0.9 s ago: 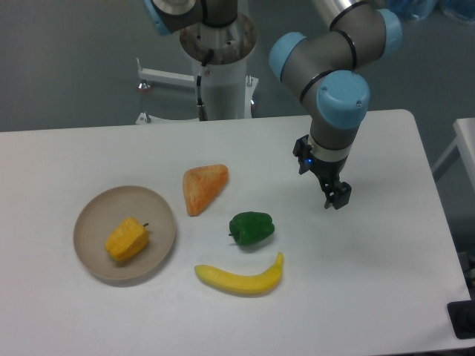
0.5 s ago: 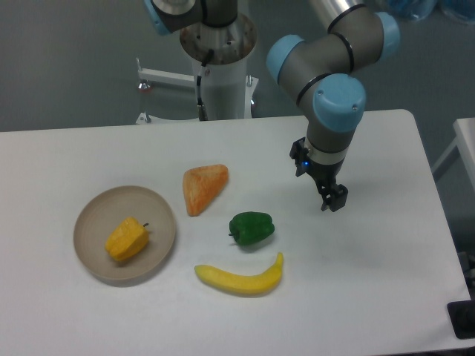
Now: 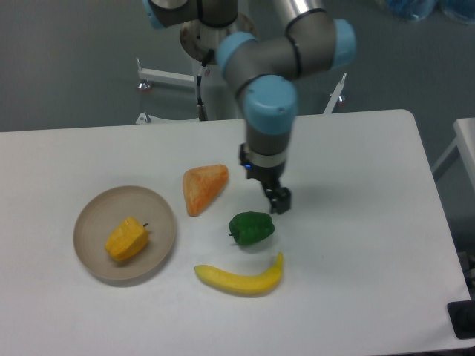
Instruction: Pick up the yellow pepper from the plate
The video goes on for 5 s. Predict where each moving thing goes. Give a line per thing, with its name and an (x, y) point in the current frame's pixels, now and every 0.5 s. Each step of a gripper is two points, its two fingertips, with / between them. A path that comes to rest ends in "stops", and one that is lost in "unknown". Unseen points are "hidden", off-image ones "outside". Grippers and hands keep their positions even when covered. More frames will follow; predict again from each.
yellow pepper: (127, 240) (127, 240) (127, 240) (127, 240) (127, 240) (125, 241) (128, 240) (189, 210) (241, 191) (280, 185) (310, 179)
gripper: (279, 209)/(256, 178) (193, 205)/(169, 177) (159, 217)/(129, 195) (144, 235)/(112, 217) (141, 244)/(111, 226) (141, 246)/(118, 232) (133, 241)/(133, 241) (191, 213)/(190, 213) (258, 188)/(258, 187) (305, 183)/(304, 182) (316, 183)/(315, 182)

